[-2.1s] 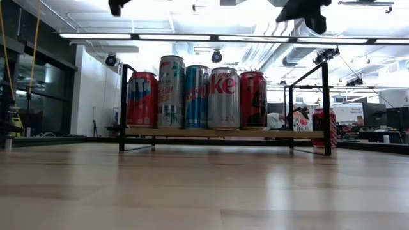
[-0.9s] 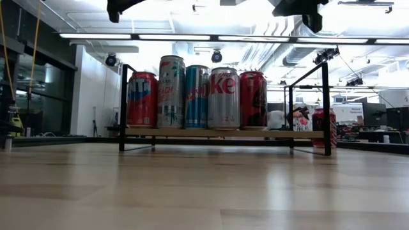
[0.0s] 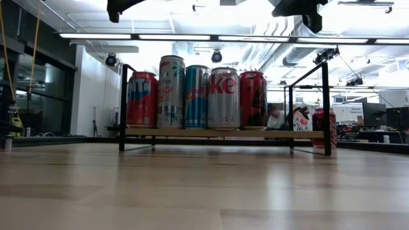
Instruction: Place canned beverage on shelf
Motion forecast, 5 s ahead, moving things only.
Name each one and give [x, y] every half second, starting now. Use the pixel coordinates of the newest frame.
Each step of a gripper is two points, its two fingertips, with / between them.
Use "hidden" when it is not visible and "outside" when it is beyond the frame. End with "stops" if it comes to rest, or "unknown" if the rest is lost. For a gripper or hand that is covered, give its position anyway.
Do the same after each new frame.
red soda can: [325, 128] [325, 128] [325, 128] [325, 128] [325, 128] [325, 128] [325, 128] [324, 127] [320, 121] [295, 83] [264, 77]
robot's right gripper: [271, 17]/[271, 17] [271, 21]/[271, 21] [269, 19]/[273, 28] [265, 21]/[276, 36] [280, 24]/[301, 35] [310, 83]/[337, 85] [316, 106]/[342, 104] [309, 123]/[335, 121] [311, 127]/[332, 123] [288, 85]/[305, 85] [252, 69]/[260, 73]

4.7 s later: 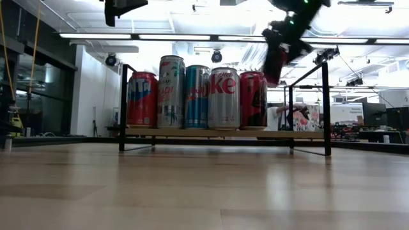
red soda can: [274, 67] [258, 84] hidden hidden hidden hidden hidden hidden hidden hidden hidden
robot's right gripper: [268, 66]/[282, 68] [253, 80]/[260, 83] [247, 95]/[256, 97] [247, 101]/[256, 104] [246, 100]/[256, 104] [240, 82]/[249, 88] [273, 83]/[273, 84] [267, 94]/[267, 94] [264, 103]/[264, 103] [258, 101]/[258, 101] [264, 80]/[264, 80]

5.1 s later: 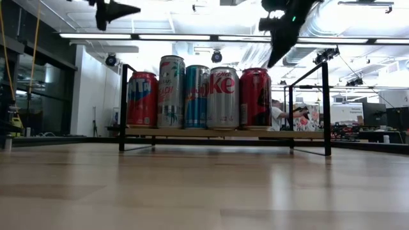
robot's left gripper: [143, 6]/outside [121, 16]/outside [74, 6]/outside outside outside outside outside outside outside outside outside
robot's right gripper: [268, 71]/[268, 71] [270, 25]/[270, 25] [289, 33]/[289, 33] [289, 33]/[289, 33] [289, 32]/[289, 32] [288, 32]/[288, 32] [288, 32]/[288, 32] [288, 32]/[288, 32] [288, 32]/[288, 32] [287, 34]/[287, 34] [279, 29]/[281, 31]

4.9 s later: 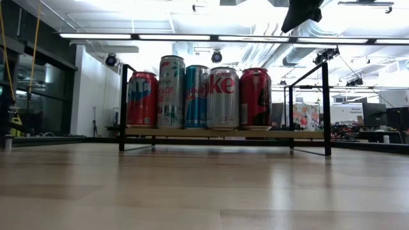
red Coca-Cola can with white lettering: hidden hidden [124, 0] [149, 0] [168, 0] [173, 0] [182, 0] [189, 0] hidden hidden hidden
robot's left gripper: outside outside outside [151, 0]/outside [169, 7]/[169, 1] [173, 4]/outside outside outside outside outside outside
robot's right gripper: [283, 32]/[284, 33] outside outside outside outside outside outside outside outside outside outside

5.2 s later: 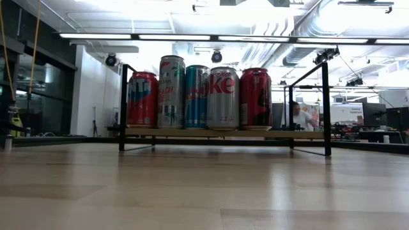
red Coca-Cola can with white lettering: hidden hidden hidden hidden [197, 0] [150, 52] [136, 86] [129, 105] [132, 105] [134, 105] [135, 105]
robot's left gripper: outside outside outside outside outside [163, 53]/[154, 34] [132, 101]/[115, 92] [146, 98]/[128, 87] [153, 99]/[131, 83] [137, 21]/outside outside
robot's right gripper: outside outside outside outside outside [247, 4]/[246, 32] [254, 4]/[255, 32] [252, 3]/[254, 31] [250, 1]/[253, 30] outside outside/[157, 26]

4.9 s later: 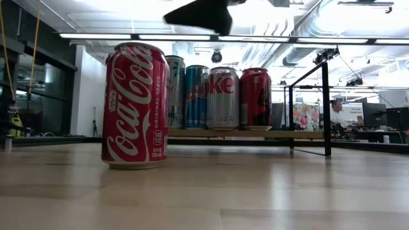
red Coca-Cola can with white lettering: [135, 105] [135, 105] [134, 105] [155, 51] [267, 13] [281, 53] [282, 87] [280, 96] stops
robot's right gripper: outside/[167, 20] [133, 31]/[150, 59] [116, 64]/[136, 85] [125, 36]/[140, 60] outside [267, 31]/[279, 40] [265, 68]/[279, 73] [261, 81]/[276, 84] [261, 79]/[274, 82] [264, 83]/[277, 86] [265, 85]/[278, 86]

